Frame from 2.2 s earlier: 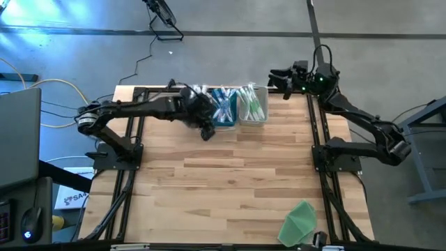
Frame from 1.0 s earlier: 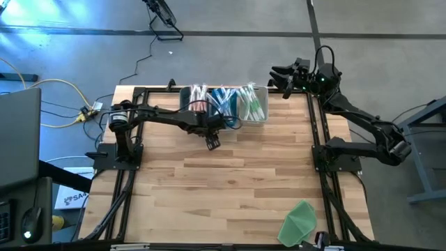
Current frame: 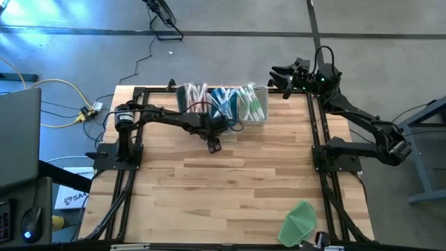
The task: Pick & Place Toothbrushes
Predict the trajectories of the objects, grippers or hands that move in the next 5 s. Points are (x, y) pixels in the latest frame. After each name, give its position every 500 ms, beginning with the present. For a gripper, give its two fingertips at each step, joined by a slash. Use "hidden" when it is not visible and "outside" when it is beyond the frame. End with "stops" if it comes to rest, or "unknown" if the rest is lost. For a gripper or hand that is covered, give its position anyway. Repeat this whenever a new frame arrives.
robot's left gripper: (212, 134)/(216, 142) (214, 142)/(217, 150) (212, 132)/(216, 139) (218, 126)/(222, 133) (221, 134)/(221, 134) (218, 138)/(218, 138) (212, 137)/(212, 137) (212, 134)/(212, 134) (220, 133)/(220, 133) (221, 141)/(221, 141) (220, 137)/(220, 137)

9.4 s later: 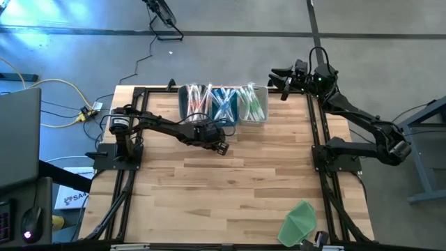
robot's left gripper: (218, 144)/(218, 144) (218, 144)/(218, 144) (218, 144)/(218, 144) (218, 144)/(218, 144) (218, 143)/(218, 143) (221, 139)/(221, 139) (225, 137)/(225, 137) (221, 137)/(221, 137) (219, 131)/(220, 134) (211, 133)/(212, 138) (207, 129)/(209, 133)

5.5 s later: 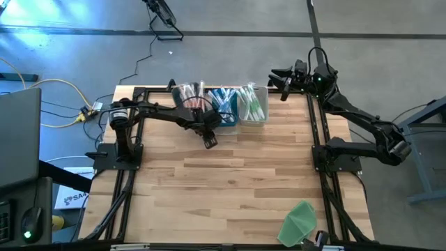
robot's left gripper: (209, 132)/(211, 137) (212, 142)/(214, 145) (211, 138)/(212, 141) (211, 138)/(212, 141) (211, 138)/(212, 141) (212, 138)/(213, 141) (215, 135)/(216, 138) (218, 136)/(220, 138) stops

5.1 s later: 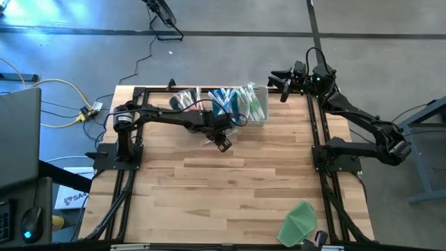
robot's left gripper: (220, 137)/(222, 140) (217, 138)/(219, 140) (215, 141)/(217, 143) (216, 142)/(217, 143) (217, 141)/(217, 141) (222, 142)/(222, 142) (226, 132)/(226, 132) (228, 119)/(228, 119) (221, 112)/(221, 112) (215, 105)/(215, 105) (209, 98)/(209, 98)
robot's right gripper: (269, 77)/(271, 73) (269, 77)/(271, 73) (269, 78)/(271, 74) (269, 77)/(272, 73) (269, 77)/(272, 73) (268, 81)/(270, 77) (267, 86)/(268, 82) stops

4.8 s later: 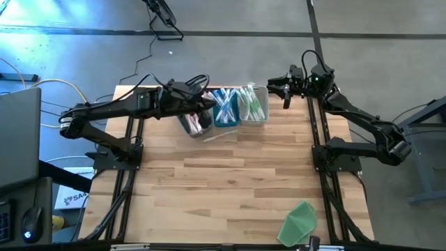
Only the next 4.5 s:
white wrapped toothbrush: (220, 136) (220, 136) (220, 136) (220, 136) (220, 136) (220, 136) (220, 141) (220, 146) (220, 150) (220, 150)
robot's left gripper: (215, 102)/(215, 102) (194, 104)/(194, 104) (165, 109)/(165, 109) (160, 111)/(160, 111) stops
robot's right gripper: (267, 86)/(268, 81) (260, 89)/(262, 84) (246, 101)/(248, 95) (224, 121)/(225, 115) (217, 138)/(217, 138) (217, 133)/(217, 133) (222, 143)/(222, 143) (221, 144)/(221, 143) (227, 151)/(227, 143) (230, 152)/(229, 147)

